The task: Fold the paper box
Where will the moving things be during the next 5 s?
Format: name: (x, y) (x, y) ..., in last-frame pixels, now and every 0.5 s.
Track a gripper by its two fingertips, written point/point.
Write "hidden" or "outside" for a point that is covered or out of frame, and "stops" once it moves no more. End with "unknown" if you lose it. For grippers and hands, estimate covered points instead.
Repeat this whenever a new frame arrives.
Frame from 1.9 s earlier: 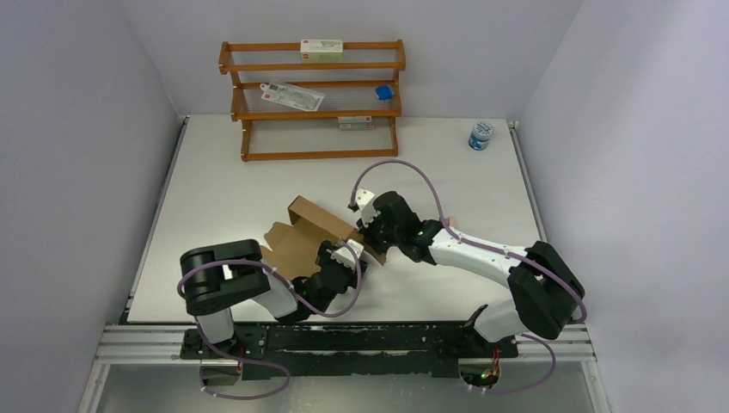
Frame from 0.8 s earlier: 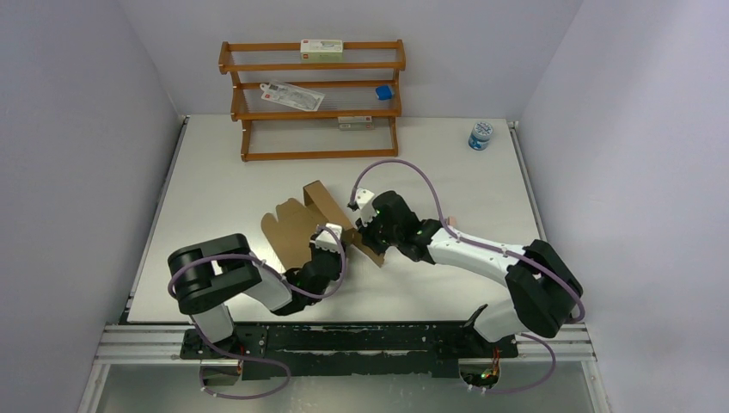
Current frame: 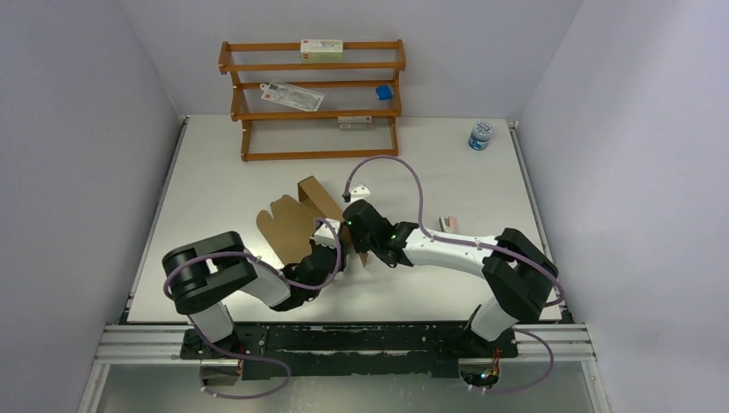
brown cardboard box: (305, 222) (312, 217) (314, 216) (319, 230) (324, 247) (327, 255) (329, 256) (330, 256) (322, 257) (313, 258) (306, 256)
robot's left gripper: (338, 240)/(348, 243) (312, 229)/(327, 230) (313, 236)/(326, 236) (327, 248)/(338, 249) (341, 264)/(351, 265) (347, 269)/(357, 270) (351, 268)/(359, 269) (349, 268)/(357, 269) (349, 268)/(357, 270) (346, 267)/(357, 270) (340, 260)/(357, 267)
robot's right gripper: (356, 236)/(356, 236) (355, 235)/(355, 235) (355, 234)/(355, 234) (365, 228)/(365, 227) (366, 226)/(366, 226) (362, 228)/(365, 228) (366, 235)/(372, 235) (370, 233)/(379, 232) (361, 239)/(369, 238) (354, 242)/(362, 242) (350, 243)/(358, 243)

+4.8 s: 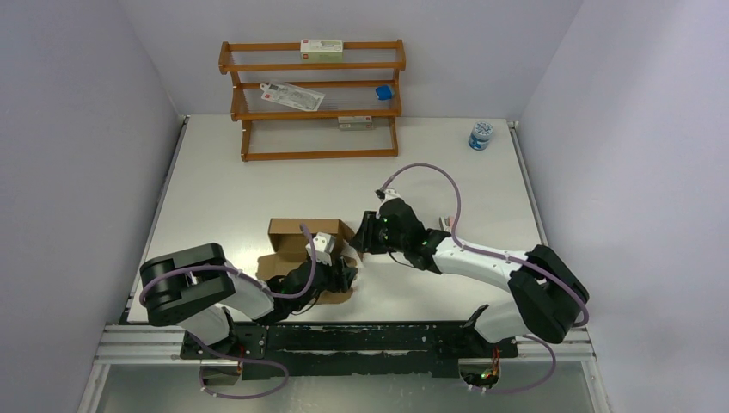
brown cardboard box: (308, 259) (303, 249) (302, 235) (306, 229) (308, 251) (306, 266) (297, 263) (294, 250) (292, 251) (297, 251) (306, 251)
robot's left gripper: (342, 263)/(358, 269) (331, 253)/(347, 258) (305, 262)/(315, 262) (317, 262)/(325, 262) (342, 272)/(348, 273) (352, 272)/(358, 274) (346, 267)/(354, 269) (292, 222)/(313, 221) (247, 211)/(270, 201) (261, 213)/(273, 208) (271, 222)/(280, 219)

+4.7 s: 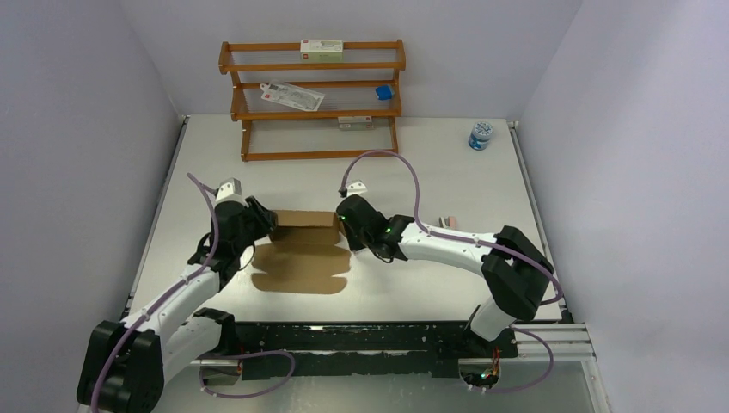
brown cardboard box: (302, 251) (310, 252) (313, 252) (313, 251) (312, 249) (313, 246) (316, 242) (319, 240) (322, 239) (332, 252) (338, 266)
robot's left gripper: (266, 218)/(275, 214) (273, 227)/(283, 223) (274, 226)/(284, 223) (273, 224)/(285, 220) (274, 220)/(286, 216) (274, 217)/(287, 213) (275, 215)/(288, 212) (278, 215)/(290, 212) (280, 216)/(292, 213) (281, 225)/(294, 222) (282, 202)/(300, 199)
robot's right gripper: (351, 236)/(351, 236) (346, 236)/(347, 235) (341, 241)/(350, 236) (339, 236)/(347, 226) (338, 244)/(342, 229) (343, 228)/(345, 221) (339, 222)/(346, 208) (337, 213)/(342, 205) (340, 207)/(342, 203) (347, 217)/(349, 214) (348, 228)/(349, 226)

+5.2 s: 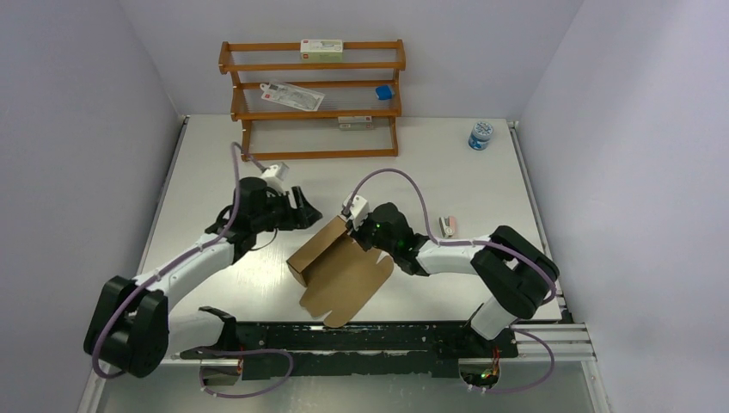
robot's left gripper: (303, 216)/(321, 215) (327, 225)/(342, 227) (334, 225)/(345, 227) (335, 225)/(346, 227) (337, 225)/(347, 226) (336, 225)/(345, 226) (335, 226)/(344, 227) (329, 228)/(343, 229) (318, 221)/(336, 224) (316, 223)/(340, 231) (322, 229)/(350, 242)
robot's right gripper: (346, 230)/(348, 228) (346, 231)/(348, 229) (345, 232)/(348, 229) (342, 232)/(347, 228) (343, 227)/(346, 224) (346, 226)/(349, 224) (346, 225)/(350, 223) (342, 231)/(354, 224) (349, 237)/(366, 227) (358, 232)/(378, 224) (361, 223)/(381, 220)

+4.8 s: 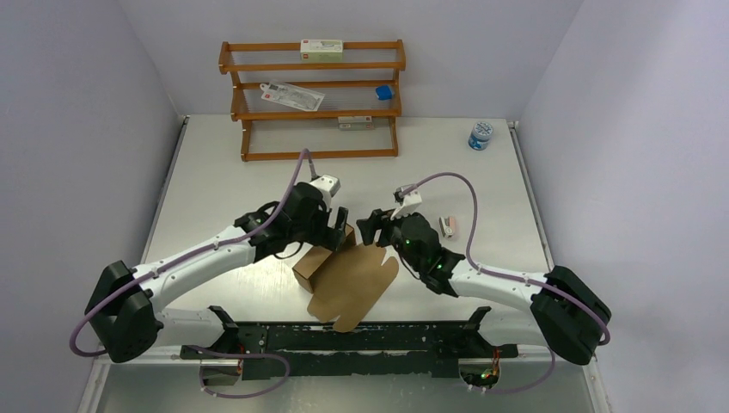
brown cardboard box: (341, 275) (341, 275) (340, 271) (339, 261) (336, 249) (318, 242) (312, 241) (320, 238) (324, 235) stops
robot's left gripper: (317, 226)/(345, 238) (322, 232)/(349, 247) (327, 234)/(346, 244) (324, 227)/(340, 233) (313, 222)/(327, 222) (301, 235)/(319, 227) (282, 241)/(303, 233) (297, 266)/(315, 259) (318, 272)/(337, 268) (288, 234)/(316, 232) (260, 200)/(290, 194)
robot's right gripper: (359, 220)/(379, 215) (366, 227)/(386, 224) (368, 225)/(388, 223) (370, 227)/(389, 224) (377, 207)/(401, 204) (375, 213)/(399, 208) (364, 220)/(386, 215) (365, 214)/(389, 208) (352, 198)/(376, 187) (338, 211)/(353, 192) (331, 219)/(341, 205)

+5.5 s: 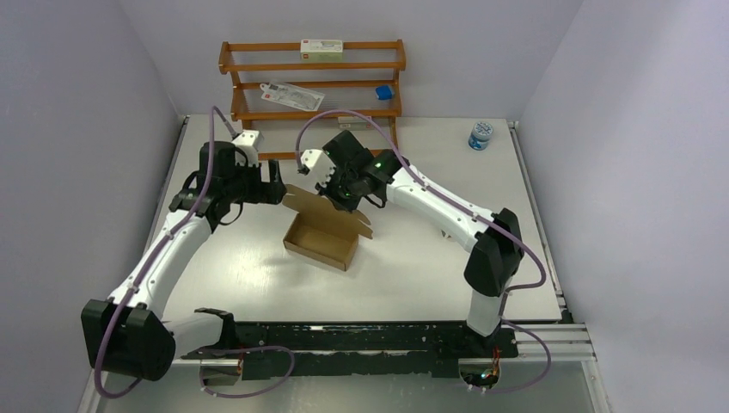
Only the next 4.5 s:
robot's left gripper: (255, 186)/(285, 190) (261, 191)/(290, 202) (265, 193)/(295, 207) (262, 194)/(291, 207) (267, 197)/(291, 209) (276, 199)/(292, 208) (286, 204)/(290, 206) (284, 201)/(294, 208) (289, 196)/(300, 204) (295, 203)/(300, 207)
robot's right gripper: (338, 207)/(338, 207) (339, 196)/(339, 191) (363, 208)/(375, 184) (374, 207)/(387, 188) (366, 212)/(374, 195) (363, 210)/(367, 198) (364, 204)/(365, 201) (364, 206)/(367, 198) (371, 211)/(373, 202) (373, 210)/(373, 210)

